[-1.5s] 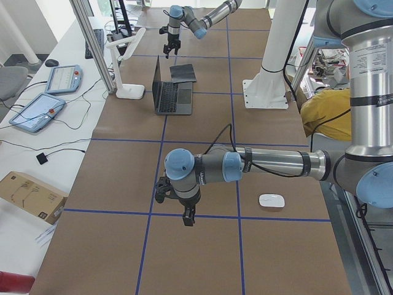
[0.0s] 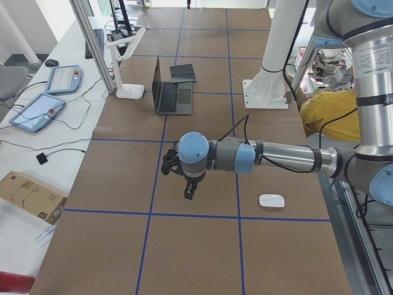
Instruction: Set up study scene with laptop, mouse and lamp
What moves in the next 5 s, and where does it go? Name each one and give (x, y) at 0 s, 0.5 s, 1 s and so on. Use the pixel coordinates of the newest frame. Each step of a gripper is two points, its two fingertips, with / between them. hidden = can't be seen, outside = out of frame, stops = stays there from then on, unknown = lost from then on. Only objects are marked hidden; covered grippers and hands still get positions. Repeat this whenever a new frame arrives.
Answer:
robot's left gripper: (190, 193)/(197, 172) (216, 212)/(222, 191) (241, 216)/(244, 195) (256, 211)/(258, 191) (261, 210)/(262, 191) (265, 211)/(265, 192) (268, 213)/(267, 195) (269, 209)/(269, 192) (272, 208)/(272, 191) (273, 210)/(273, 193) (274, 211)/(273, 196)

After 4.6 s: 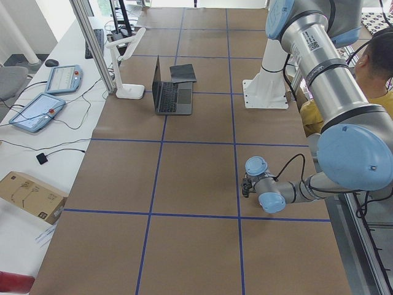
white computer mouse: hidden hidden hidden hidden hidden hidden hidden (236, 130) (221, 106) (205, 82) (194, 70)
robot's left gripper: (273, 210)/(273, 194) (274, 211)/(273, 196) (274, 208)/(274, 197) (273, 203)/(273, 192) (273, 190)/(273, 179) (270, 177)/(270, 166) (255, 155)/(254, 145) (234, 133)/(233, 124) (218, 104)/(217, 96) (206, 83)/(206, 76) (194, 70)/(193, 64)

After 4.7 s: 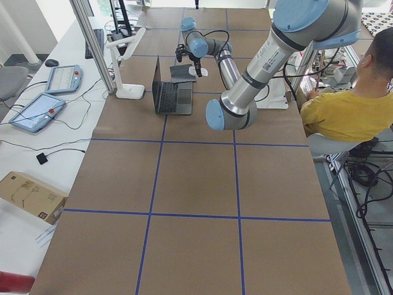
white computer mouse: (198, 72) (191, 68) (183, 64) (179, 62) (182, 64) (185, 66) (185, 69) (183, 72) stops
robot's left gripper: (201, 78)/(200, 71) (190, 68)/(189, 62) (181, 68)/(180, 62) (180, 68)/(179, 63) (186, 71)/(185, 66) (188, 72)/(187, 67) (187, 73)/(186, 67) (185, 73)/(184, 67) (185, 73)/(184, 66) (185, 75)/(184, 66) (184, 84)/(185, 74)

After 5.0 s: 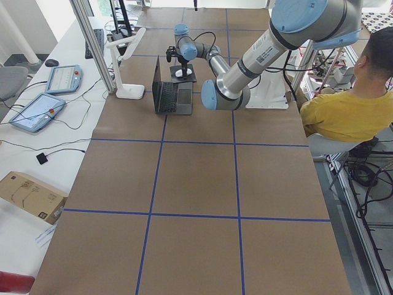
robot's left gripper: (184, 83)/(185, 73) (176, 103)/(180, 92) (162, 138)/(170, 124) (157, 191)/(167, 174) (172, 232)/(181, 210) (171, 224)/(180, 202) stops

